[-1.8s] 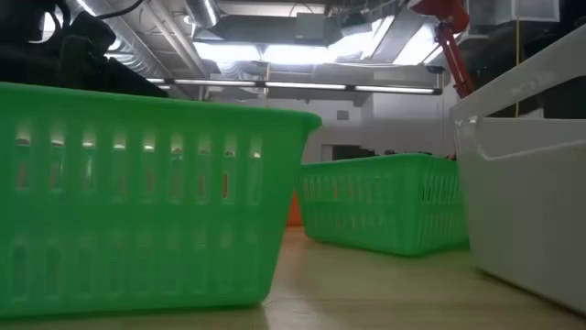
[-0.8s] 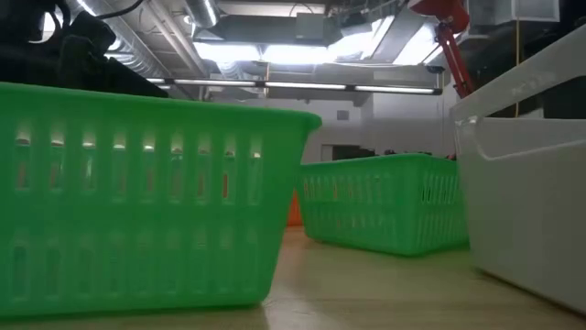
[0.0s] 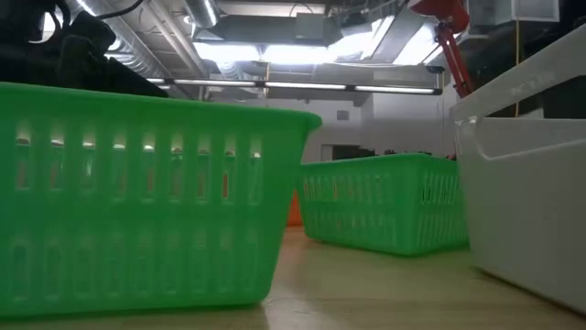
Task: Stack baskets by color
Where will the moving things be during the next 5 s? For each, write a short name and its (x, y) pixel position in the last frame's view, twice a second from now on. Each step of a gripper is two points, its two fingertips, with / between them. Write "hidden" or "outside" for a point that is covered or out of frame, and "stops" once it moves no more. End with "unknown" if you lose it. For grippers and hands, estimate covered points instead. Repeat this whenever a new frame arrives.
robot's left gripper: (168, 94)/(168, 94) (168, 85)/(168, 85) (168, 85)/(168, 85) (168, 85)/(168, 85) (168, 83)/(168, 83) (169, 41)/(169, 41) (205, 34)/(205, 34) (253, 54)/(253, 54) (271, 80)/(272, 78) (268, 158)/(273, 154) (267, 170)/(271, 166)
robot's right gripper: outside outside outside outside outside outside/(457, 1) (467, 53)/(460, 57) (454, 88)/(448, 92) (455, 102)/(448, 105) (477, 111)/(471, 113) (476, 110)/(469, 113)

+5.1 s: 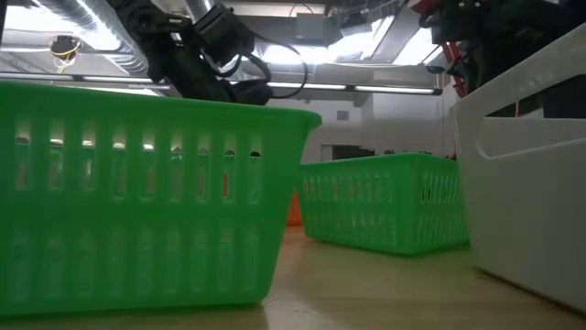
white plastic basket with handles: (554, 179) (554, 179) (554, 179) (554, 179) (554, 179) (554, 179) (554, 179) (554, 179) (554, 179) (563, 180) (523, 54)
orange slotted basket: (287, 200) (287, 200) (285, 199) (282, 199) (256, 196) (227, 192) (200, 192) stops
robot's left gripper: (266, 170)/(271, 167) (261, 192)/(266, 189) (260, 197)/(265, 195) (260, 197)/(265, 195) (248, 201)/(253, 200) (206, 202)/(210, 203) (198, 149)/(202, 147) (205, 128)/(209, 126) (208, 126)/(213, 124) stops
robot's right gripper: (476, 110)/(469, 113) (476, 110)/(469, 113) (468, 107)/(462, 110) (468, 107)/(462, 110) (468, 107)/(462, 110) (468, 107)/(462, 110) (463, 98)/(457, 103) (579, 58)/(554, 77) outside outside outside

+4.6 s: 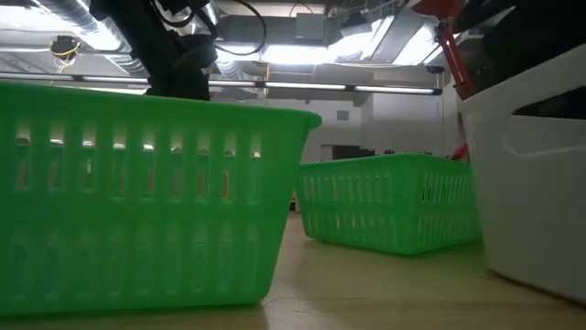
white plastic basket with handles: (566, 181) (513, 23) (439, 58) (365, 94) (341, 127) (346, 149) (345, 165) (344, 172) (344, 173) (344, 175) (344, 179)
robot's right gripper: outside (563, 25)/(562, 25) (383, 13)/(383, 13) (351, 76)/(351, 76) (349, 133)/(349, 133) (354, 141)/(354, 141) (353, 149)/(353, 148) (351, 136)/(350, 134) (334, 129)/(335, 125) (338, 146)/(339, 142) (339, 147)/(340, 143)

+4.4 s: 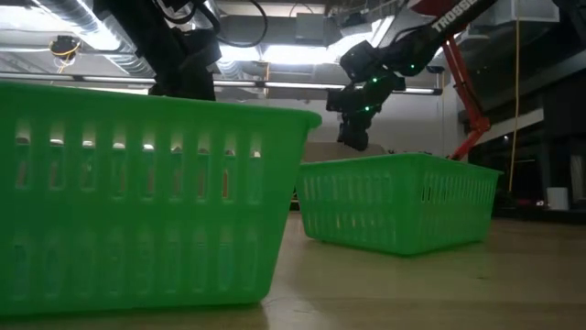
white plastic basket with handles: hidden hidden hidden hidden hidden (267, 192) (293, 193) (312, 194) (331, 194) (344, 194) (349, 194)
green slotted basket: (399, 202) (399, 202) (399, 202) (399, 202) (399, 202) (451, 204) (456, 204) (460, 204) (464, 204) (469, 205) (476, 205)
robot's left gripper: (215, 120)/(219, 119) (215, 120)/(219, 119) (215, 120)/(219, 119) (192, 108)/(192, 102) (170, 150)/(168, 145) (288, 163)/(289, 163) (322, 123)/(323, 122) (157, 99)/(157, 98) (171, 164)/(171, 164) (267, 185)/(267, 185) (203, 105)/(203, 105)
robot's right gripper: (337, 145)/(338, 140) (340, 150)/(341, 147) (347, 112)/(348, 112) (402, 88)/(402, 90) (406, 75)/(406, 78) (406, 75)/(406, 77) (406, 75)/(406, 77) (407, 75)/(406, 77) (407, 75)/(406, 77) (406, 75)/(406, 77) (393, 71)/(393, 75)

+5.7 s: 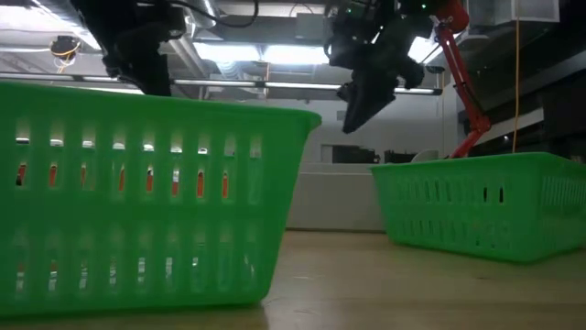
white plastic basket with handles: (355, 194) (355, 194) (355, 194) (355, 194) (354, 194) (348, 167) (336, 98) (343, 130) (345, 159) (342, 166) (342, 166)
robot's right gripper: (347, 127)/(342, 128) (329, 142)/(326, 143) (329, 157)/(328, 158) (329, 155)/(327, 157) (348, 184)/(345, 185) (333, 145)/(333, 145) (341, 83)/(341, 83) (346, 123)/(346, 123) (343, 144)/(343, 144) (338, 147)/(337, 147) (339, 143)/(337, 144)

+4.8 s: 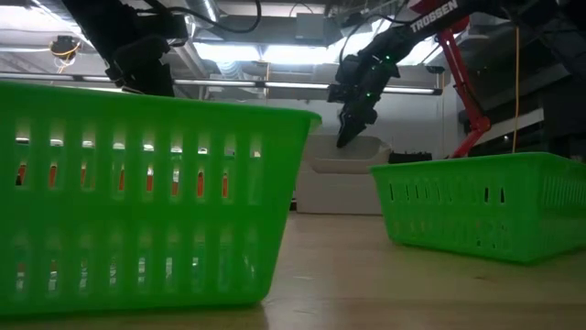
white plastic basket with handles: (342, 166) (342, 166) (342, 166) (342, 166) (342, 167) (342, 169) (341, 174) (341, 179) stops
robot's left gripper: (179, 120)/(180, 120) (179, 120)/(180, 120) (179, 120)/(180, 120) (179, 120)/(180, 120) (179, 120)/(180, 120) (179, 120)/(180, 120) (179, 120)/(180, 120) (192, 111)/(194, 110) (217, 127)/(220, 126) (213, 148)/(217, 147) (213, 172)/(217, 171)
robot's right gripper: (338, 145)/(337, 145) (339, 142)/(337, 142) (335, 109)/(335, 111) (346, 121)/(346, 117) (336, 121)/(337, 117) (328, 145)/(329, 140) (331, 140)/(332, 134) (357, 88)/(358, 90) (376, 47)/(377, 51) outside outside

